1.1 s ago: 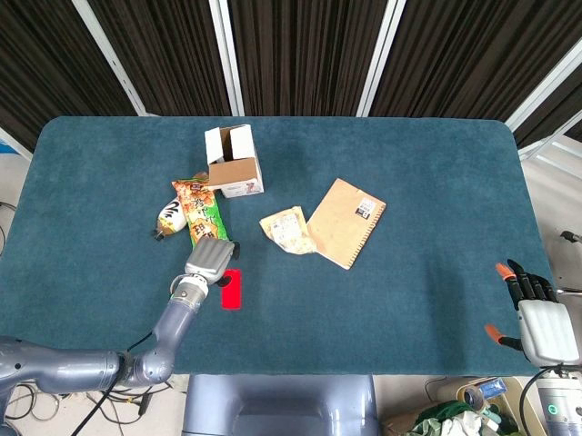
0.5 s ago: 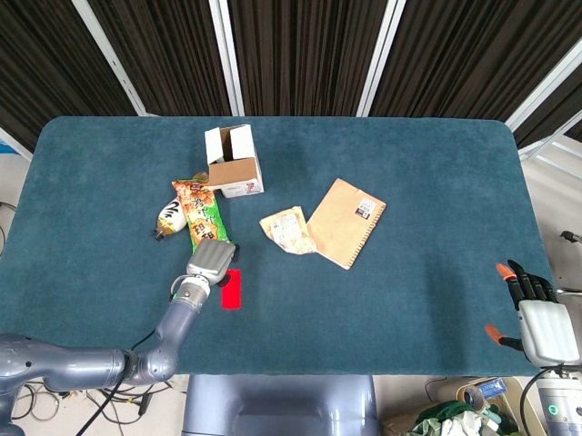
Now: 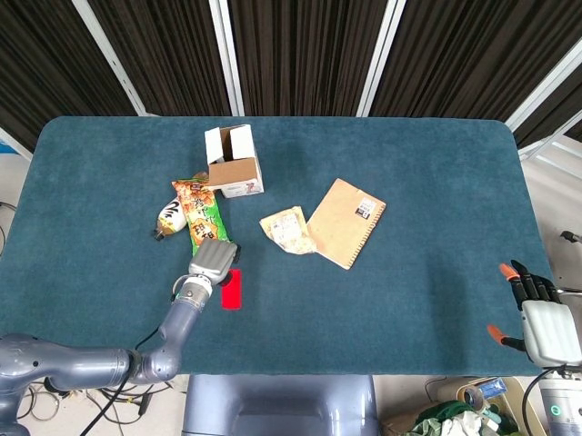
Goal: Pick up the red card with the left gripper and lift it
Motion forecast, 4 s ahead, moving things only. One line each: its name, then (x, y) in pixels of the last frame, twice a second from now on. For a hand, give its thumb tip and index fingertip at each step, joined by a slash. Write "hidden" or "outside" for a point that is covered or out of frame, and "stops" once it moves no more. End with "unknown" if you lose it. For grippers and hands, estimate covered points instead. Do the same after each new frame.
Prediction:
red card: (231, 289) (231, 289) (231, 289) (231, 290) (231, 291) (230, 291) (222, 291) (222, 276) (236, 257)
left robot hand: (229, 276)/(236, 263) (234, 281)/(240, 267) (234, 280)/(239, 269) (233, 280)/(237, 271) (231, 279)/(235, 273) (228, 280)/(231, 274) (216, 281)/(220, 274) (212, 267)/(216, 259) (224, 247)/(228, 240)

